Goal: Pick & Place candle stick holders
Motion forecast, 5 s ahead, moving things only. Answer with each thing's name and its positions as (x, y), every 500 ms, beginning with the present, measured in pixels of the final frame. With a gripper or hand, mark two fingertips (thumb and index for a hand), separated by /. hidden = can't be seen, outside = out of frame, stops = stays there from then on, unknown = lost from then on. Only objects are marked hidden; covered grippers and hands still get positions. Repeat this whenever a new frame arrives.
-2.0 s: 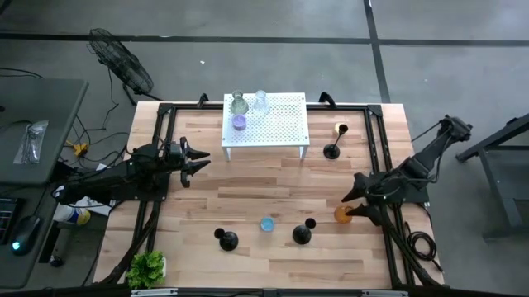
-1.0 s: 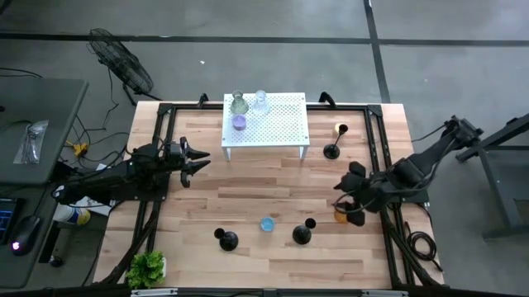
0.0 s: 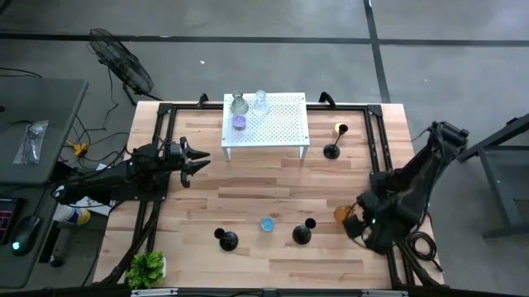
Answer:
amber glass vase: (344, 214) (344, 214) (344, 214) (343, 214) (341, 212) (339, 210) (341, 209) (335, 195) (321, 173) (302, 152) (292, 134)
robot's right gripper: (350, 223)/(362, 217) (347, 227)/(358, 221) (343, 225)/(354, 217) (341, 216)/(353, 209) (335, 208)/(346, 202) (337, 207)/(343, 203) (338, 207)/(344, 204) (335, 193)/(340, 189) (320, 170)/(324, 165) (300, 149)/(303, 143) (282, 133)/(285, 127)

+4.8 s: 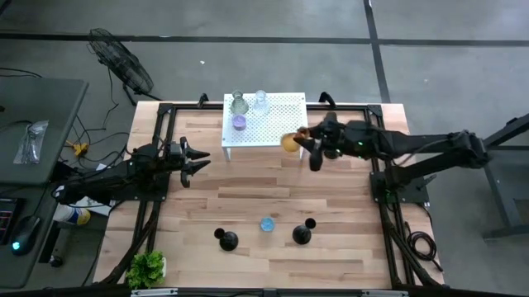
amber glass vase: (293, 140) (290, 125) (287, 110) (289, 106) (290, 106) (290, 104) stops
robot's right gripper: (293, 138)/(296, 132) (277, 116)/(282, 111) (288, 99)/(294, 97) (286, 96)/(292, 94) (284, 95)/(290, 94) (288, 93)/(294, 91) (285, 94)/(291, 93) (285, 94)/(292, 92) (283, 95)/(290, 94) stops

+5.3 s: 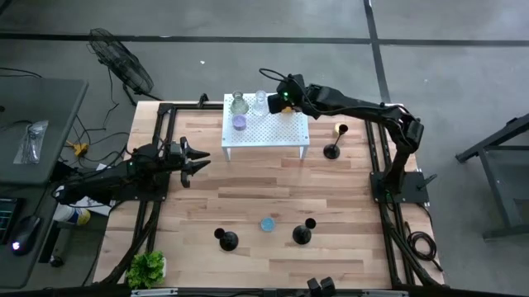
human hand: outside outside outside outside (392, 295)/(405, 280) (388, 294)/(399, 276) (378, 285)/(385, 268) (371, 278)/(378, 262) stops
robot's right gripper: (279, 97)/(291, 94) (282, 91)/(295, 88) (301, 85)/(314, 80) (326, 90)/(340, 86) (337, 97)/(350, 96) (342, 110)/(355, 112) (341, 123)/(353, 125) (339, 128)/(351, 130) (343, 128)/(351, 129) (344, 130)/(349, 130) (346, 129)/(347, 130)

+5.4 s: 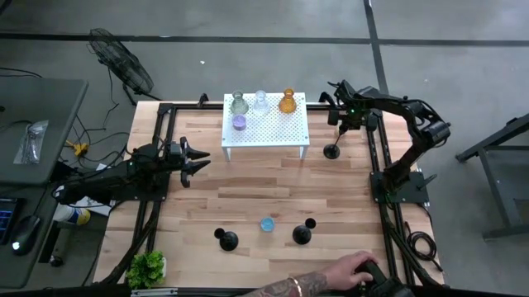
pale yellow candle: (341, 128) (344, 121) (345, 112) (341, 103) (323, 114) (299, 120) (278, 118) hidden hidden (263, 121) (263, 121)
human hand: (373, 277)/(379, 262) (383, 285)/(390, 268) (399, 294)/(410, 280) (415, 295)/(428, 294) outside outside outside outside outside outside outside
robot's right gripper: (346, 129)/(346, 129) (347, 125)/(347, 125) (350, 117)/(350, 117) (350, 101)/(350, 101) (335, 110)/(335, 110) (309, 117)/(309, 117) (280, 115)/(280, 115) (272, 119)/(272, 119) stops

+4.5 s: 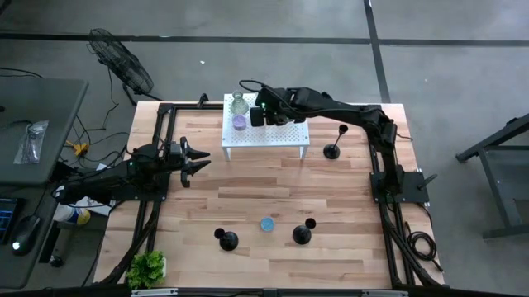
robot's right gripper: (269, 119)/(269, 119) (268, 121)/(268, 121) (269, 120)/(269, 120) (268, 119)/(268, 119) (268, 119)/(268, 119) (268, 118)/(268, 118) (265, 117)/(270, 117) (264, 115)/(270, 114) (265, 129)/(270, 128) (267, 140)/(267, 140) (268, 164)/(268, 164)

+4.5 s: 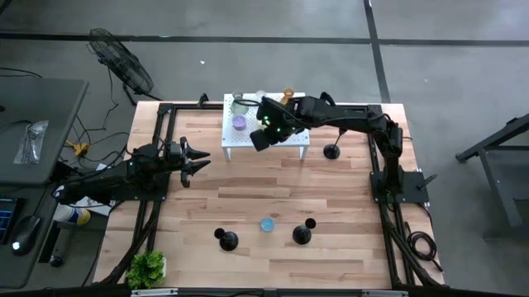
robot's right gripper: (267, 140)/(267, 140) (268, 164)/(268, 164) (271, 189)/(271, 189) (273, 213)/(273, 213) (272, 221)/(279, 214) (262, 222)/(276, 215) (259, 225)/(274, 219) (259, 228)/(274, 222) stops

